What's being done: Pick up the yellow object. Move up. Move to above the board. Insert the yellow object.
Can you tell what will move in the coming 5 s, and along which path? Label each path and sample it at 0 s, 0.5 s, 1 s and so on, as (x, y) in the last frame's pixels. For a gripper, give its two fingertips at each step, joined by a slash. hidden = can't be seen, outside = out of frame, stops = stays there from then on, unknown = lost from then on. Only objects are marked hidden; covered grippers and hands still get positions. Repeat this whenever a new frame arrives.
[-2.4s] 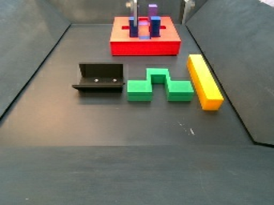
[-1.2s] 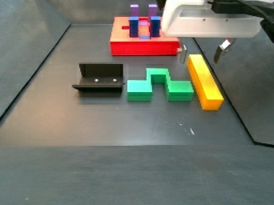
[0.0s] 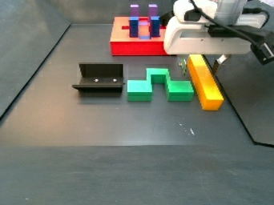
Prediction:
yellow rectangular bar: (205, 82) (205, 82) (205, 82) (206, 82) (204, 81) (203, 81) (210, 59) (224, 23) hidden hidden hidden
gripper: (182, 73)/(212, 73) (183, 78)/(212, 77) (184, 80)/(213, 79) (194, 80)/(207, 80) (194, 79)/(207, 79) (192, 80)/(205, 80) (194, 71)/(208, 70) (204, 39)/(220, 39) outside outside outside

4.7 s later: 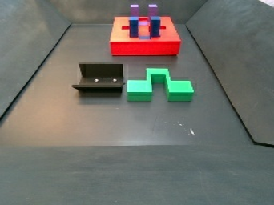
yellow rectangular bar: hidden hidden hidden hidden hidden (139, 2) (143, 6) (145, 10) (145, 10) (144, 11) (145, 13)
gripper: outside outside outside outside outside outside (137, 5)/(148, 5) (139, 7)/(150, 8) (138, 7)/(149, 7) (137, 8)/(148, 8) (139, 10)/(149, 10)

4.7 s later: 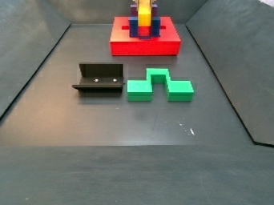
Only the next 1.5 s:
yellow rectangular bar: (145, 12) (146, 13) (146, 15) (146, 17)
gripper: (138, 9)/(148, 9) (140, 11)/(150, 11) (140, 14)/(150, 14) (139, 16)/(150, 16)

